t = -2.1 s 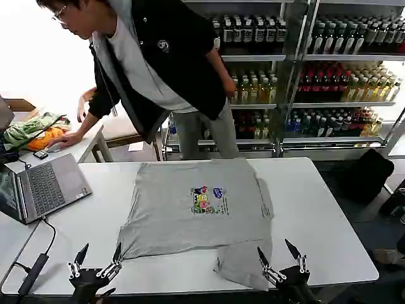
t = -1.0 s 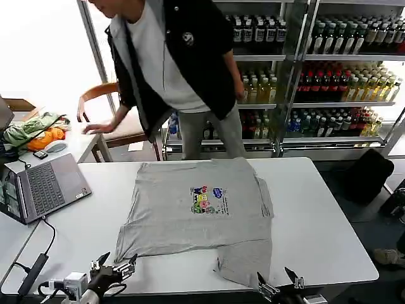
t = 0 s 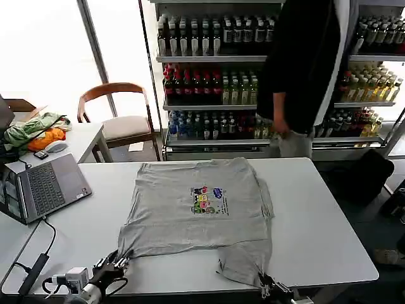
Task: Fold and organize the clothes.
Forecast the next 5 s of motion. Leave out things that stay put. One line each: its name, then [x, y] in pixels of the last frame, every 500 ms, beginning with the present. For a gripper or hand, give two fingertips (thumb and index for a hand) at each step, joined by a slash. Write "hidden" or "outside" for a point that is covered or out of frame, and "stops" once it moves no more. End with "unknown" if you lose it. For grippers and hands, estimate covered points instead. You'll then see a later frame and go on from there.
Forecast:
gray printed T-shirt: [201, 214] [200, 216] [197, 224] [196, 222] [194, 217] [194, 212] [194, 208] [194, 204] stops
hand on the left: [289, 134]/[284, 138] [348, 144]/[342, 148] [375, 129]/[369, 132] outside outside outside outside outside outside outside outside
robot's left gripper: [126, 253]/[126, 253] [125, 256]/[125, 256] [119, 267]/[119, 267] [109, 268]/[109, 268] [113, 247]/[113, 247] [121, 220]/[121, 220] [116, 199]/[137, 199] [114, 195]/[134, 194] [103, 195]/[123, 195] [109, 218]/[130, 217] [122, 227]/[122, 227]
robot's right gripper: [259, 280]/[259, 280] [261, 280]/[261, 280] [263, 286]/[263, 286] [260, 270]/[260, 270] [258, 237]/[258, 237] [251, 208]/[251, 208] [233, 190]/[253, 187] [230, 188]/[250, 184] [238, 193]/[258, 190] [247, 216]/[267, 213] [264, 231]/[264, 231]

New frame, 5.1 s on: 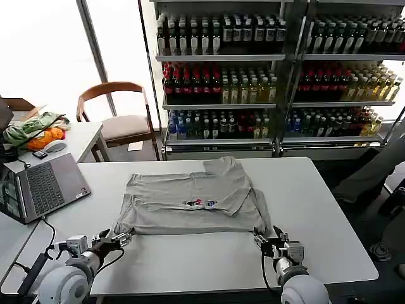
gray printed T-shirt: [194, 201] [194, 201] [194, 202] [193, 205] [191, 214] [190, 228] [188, 237] stops
robot's left gripper: [122, 227]/[122, 227] [123, 228]/[123, 228] [123, 228]/[123, 228] [120, 231]/[120, 231] [115, 240]/[115, 240] [107, 258]/[107, 258] [89, 272]/[114, 269] [80, 266]/[106, 264] [82, 240]/[106, 240] [89, 216]/[111, 217] [96, 203]/[116, 203]
robot's right gripper: [264, 233]/[264, 233] [261, 236]/[261, 236] [261, 238]/[261, 238] [260, 243]/[260, 243] [263, 259]/[263, 259] [267, 277]/[267, 277] [255, 281]/[279, 274] [256, 262]/[279, 255] [247, 212]/[267, 206] [232, 178]/[250, 173] [224, 167]/[241, 164]

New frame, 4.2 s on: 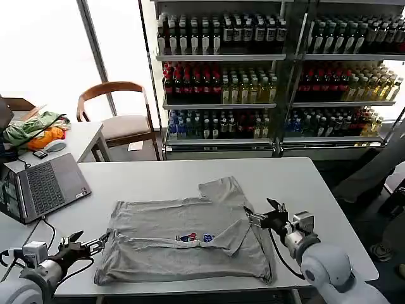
robot's left gripper: [86, 230]/[109, 230] [91, 209]/[112, 210] [99, 200]/[118, 200] [104, 197]/[123, 197] [107, 197]/[125, 197] [116, 203]/[122, 202] [121, 204]/[121, 204] [125, 203]/[125, 203] [123, 198]/[123, 198] [119, 194]/[119, 194] [115, 197]/[115, 197]
robot's right gripper: [241, 196]/[260, 190] [227, 170]/[244, 166] [223, 170]/[240, 167] [225, 175]/[239, 173] [231, 181]/[231, 181] [229, 181]/[229, 181] [228, 181]/[228, 181] [227, 181]/[227, 181] [229, 178]/[229, 178] [234, 181]/[234, 181] [247, 191]/[247, 191]

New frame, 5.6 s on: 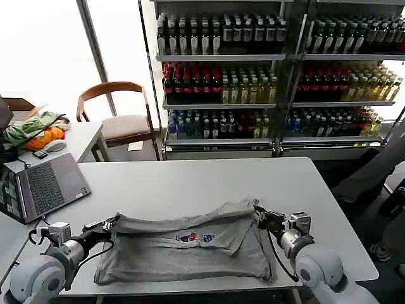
gray printed T-shirt: [189, 245] [190, 251] [192, 254] [192, 255] [192, 255] [192, 255] [192, 255] [192, 255] [192, 255] [184, 252] [155, 247]
robot's left gripper: [118, 216]/[118, 216] [115, 231]/[115, 231] [110, 249]/[110, 249] [95, 259]/[119, 259] [87, 252]/[112, 251] [86, 246]/[111, 242] [93, 254]/[117, 248] [110, 259]/[111, 259] [112, 261]/[112, 261] [106, 251]/[106, 251] [78, 230]/[78, 230]
robot's right gripper: [256, 212]/[256, 212] [263, 231]/[263, 231] [267, 251]/[267, 251] [256, 258]/[278, 252] [262, 241]/[285, 236] [269, 227]/[292, 222] [272, 223]/[295, 217] [272, 220]/[295, 214] [272, 216]/[295, 210] [270, 216]/[293, 210] [269, 215]/[292, 209]

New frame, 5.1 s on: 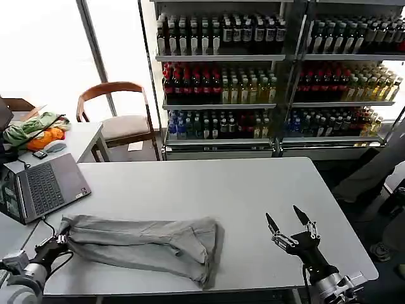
gray printed T-shirt: [148, 246] [140, 244] [133, 242] [136, 241] [144, 244] stops
robot's left gripper: [69, 226]/[69, 226] [31, 214]/[31, 214] [60, 199]/[60, 199] [110, 204]/[110, 204] [149, 220]/[149, 220] [162, 227]/[183, 231] [157, 223]/[177, 227] [114, 210]/[134, 211] [96, 223]/[116, 222] [104, 234]/[120, 232] [118, 237]/[118, 237]
robot's right gripper: [269, 215]/[292, 208] [267, 216]/[290, 210] [268, 218]/[292, 212] [269, 221]/[292, 216] [270, 225]/[294, 220] [271, 224]/[295, 219] [267, 223]/[291, 217] [265, 220]/[288, 214] [261, 217]/[284, 210] stops

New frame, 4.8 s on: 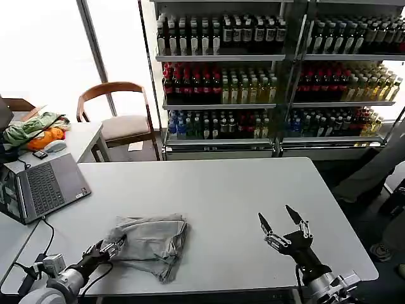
gray printed T-shirt: [146, 244] [145, 243] [126, 234] [79, 222] [66, 206] [98, 206] [134, 210] [151, 215] [158, 217] stops
robot's left gripper: [116, 236]/[116, 236] [121, 236]/[121, 236] [103, 224]/[103, 224] [50, 212]/[50, 212] [36, 186]/[36, 186] [97, 196]/[97, 196] [149, 199]/[169, 201] [179, 205]/[199, 206] [157, 184]/[177, 183] [108, 162]/[129, 160] [87, 161]/[110, 157]
robot's right gripper: [261, 214]/[284, 208] [261, 214]/[285, 207] [260, 213]/[283, 206] [258, 212]/[281, 205] [258, 212]/[281, 206] [260, 214]/[283, 209] [251, 216]/[273, 210] [241, 212]/[262, 208] [216, 207]/[235, 205] [185, 212]/[203, 211] [175, 217]/[194, 216]

